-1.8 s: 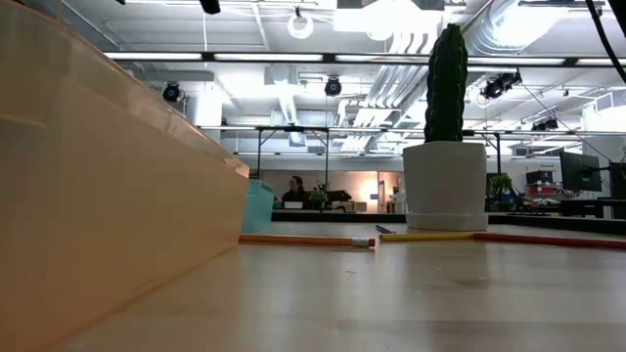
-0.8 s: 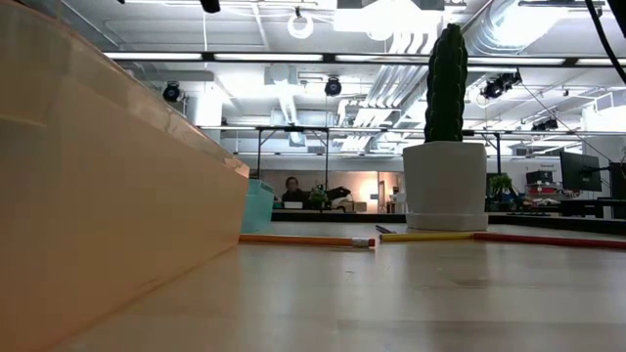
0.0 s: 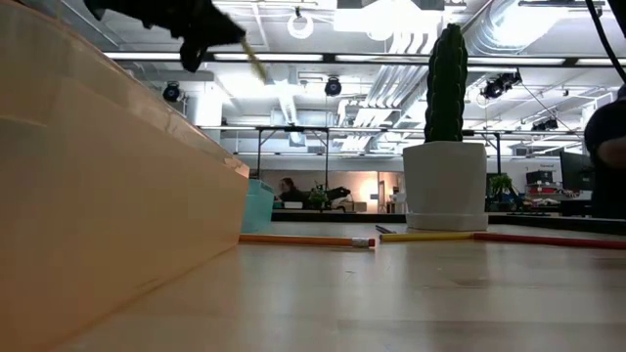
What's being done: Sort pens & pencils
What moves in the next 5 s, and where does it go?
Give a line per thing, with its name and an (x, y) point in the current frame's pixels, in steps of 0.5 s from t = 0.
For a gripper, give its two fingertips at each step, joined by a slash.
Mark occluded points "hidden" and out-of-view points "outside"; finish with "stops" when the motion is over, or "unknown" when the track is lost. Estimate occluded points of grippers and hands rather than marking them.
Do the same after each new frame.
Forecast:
robot's left gripper: (242, 39)/(243, 36) (212, 102)/(212, 101) (210, 130)/(210, 128) (208, 133)/(210, 128) (246, 88)/(248, 78) (242, 31)/(238, 14) outside outside outside (211, 10)/outside (217, 22)/(212, 4)
robot's right gripper: outside outside outside outside outside (347, 8)/(351, 17) (360, 47)/(367, 57) (412, 70)/(423, 84) (502, 124)/(515, 134) (559, 149)/(569, 155) (577, 167)/(583, 169)

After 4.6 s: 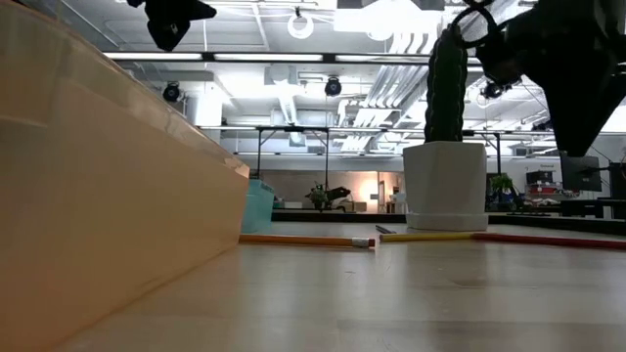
robot's left gripper: (212, 13)/outside (216, 26)/(212, 8) (220, 35)/(216, 18) (221, 44)/(218, 27) stops
robot's right gripper: (564, 152)/(573, 157) (575, 174)/(581, 177) (606, 211)/(611, 212) (571, 210)/(576, 211) (560, 209)/(564, 211) (553, 212)/(558, 214) (544, 216)/(548, 218) (554, 219)/(557, 221) (555, 224)/(557, 225) (551, 224)/(554, 226) (548, 227)/(551, 229)

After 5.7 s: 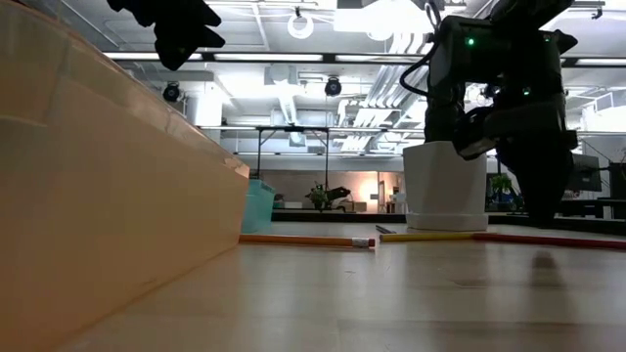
red pencil: (556, 241) (556, 241) (556, 241) (556, 241) (557, 241) (558, 241) (563, 241) (572, 241) (571, 241) (566, 240) (556, 240)
robot's right gripper: (541, 227)/(544, 229) (533, 227)/(536, 229) (543, 243)/(546, 243) (544, 243)/(547, 243) (550, 243)/(552, 243) (557, 243)/(558, 242) (560, 243)/(562, 243) (568, 243)/(569, 242) (567, 243)/(567, 242) (564, 243)/(564, 243) (561, 243)/(561, 243)

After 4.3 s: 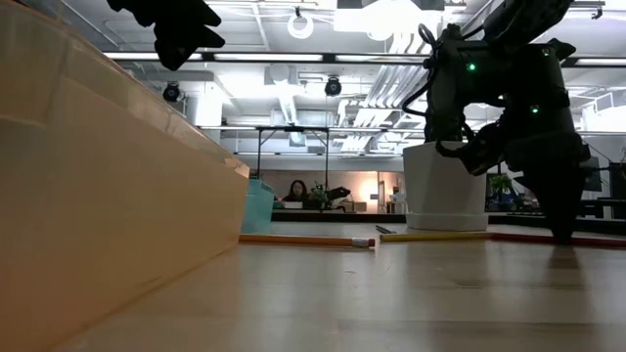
red pencil: (570, 241) (560, 240) (550, 239) (540, 239) (456, 191) (377, 117) (324, 35) hidden hidden hidden hidden
robot's left gripper: (221, 43)/(217, 26) (221, 43)/(217, 26) (221, 43)/(217, 26) (221, 43)/(217, 26) (223, 46)/(220, 30) (223, 47)/(221, 32) (236, 23)/(234, 6) outside outside outside outside
robot's right gripper: (565, 243)/(565, 243) (563, 243)/(564, 243) (555, 243)/(555, 243) (519, 239)/(520, 240) (432, 192)/(433, 193) (352, 108)/(353, 111) (313, 33)/(315, 36) outside outside outside outside

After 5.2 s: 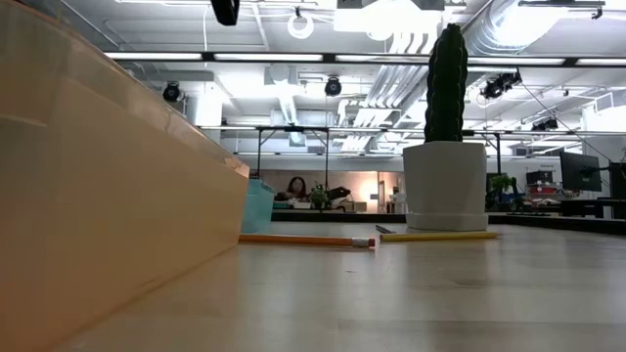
robot's left gripper: outside outside outside outside outside outside outside outside outside (207, 29)/(206, 28) (170, 43)/(170, 42)
robot's right gripper: outside outside outside outside outside outside outside outside outside/(334, 18) (327, 55)/(332, 71) (315, 101)/(322, 116)

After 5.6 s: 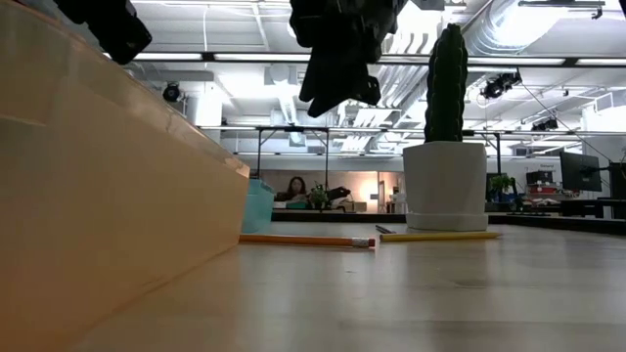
robot's left gripper: (146, 40)/(145, 39) (139, 51)/(139, 50) (136, 54)/(136, 53) (135, 55)/(134, 55) (135, 55)/(134, 55) (139, 58)/(139, 58) (141, 60)/(141, 59) (145, 62)/(144, 61) (147, 68)/(147, 67) (152, 73)/(152, 72) (153, 72)/(153, 71)
robot's right gripper: (306, 101)/(312, 114) (325, 126)/(331, 135) (364, 168)/(367, 172) (394, 175)/(393, 179) (400, 181)/(398, 185) (442, 202)/(436, 206) (445, 212)/(435, 213) (443, 218)/(431, 219) (467, 238)/(452, 238) (455, 238)/(442, 238) (444, 237)/(437, 237)

